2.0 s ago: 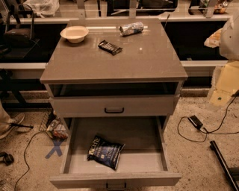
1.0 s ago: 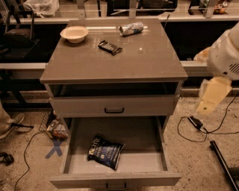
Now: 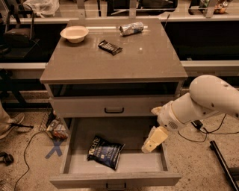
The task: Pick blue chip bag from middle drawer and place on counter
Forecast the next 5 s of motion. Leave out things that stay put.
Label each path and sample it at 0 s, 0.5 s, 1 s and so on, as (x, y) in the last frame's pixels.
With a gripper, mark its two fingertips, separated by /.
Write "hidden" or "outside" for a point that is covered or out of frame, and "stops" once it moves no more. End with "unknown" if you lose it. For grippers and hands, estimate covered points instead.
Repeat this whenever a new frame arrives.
robot gripper: (144, 151)/(152, 111) (140, 156)/(148, 118) (136, 161)/(145, 125) (127, 162)/(138, 129) (118, 162)/(132, 134) (115, 161)/(128, 134) (111, 159)/(121, 134) (108, 160)/(117, 135) (107, 157)/(115, 138) (108, 154)/(114, 142) (110, 150)/(115, 142)

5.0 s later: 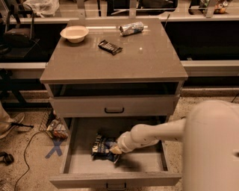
blue chip bag: (107, 148) (107, 144) (111, 140) (119, 141) (124, 134) (131, 123) (137, 113) (146, 93) (157, 63) (158, 25) (147, 18)
robot gripper: (110, 150)/(115, 142) (112, 149)/(116, 140) (118, 146)/(122, 136) (125, 148)/(129, 138) (131, 141)/(135, 131) (139, 130)/(143, 120) (144, 121)/(149, 110) (156, 102)/(163, 90) (166, 74)/(175, 62) (166, 38)/(177, 27) (155, 28)/(164, 19)

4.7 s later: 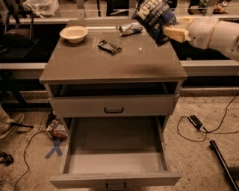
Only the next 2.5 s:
blue chip bag: (155, 18) (143, 18) (137, 26) (138, 36) (139, 40) (140, 42)
robot gripper: (164, 30)/(174, 20) (151, 27)/(159, 19) (145, 32)/(152, 25) (144, 40)/(151, 34) (143, 47)/(151, 36) (142, 53)/(152, 35)

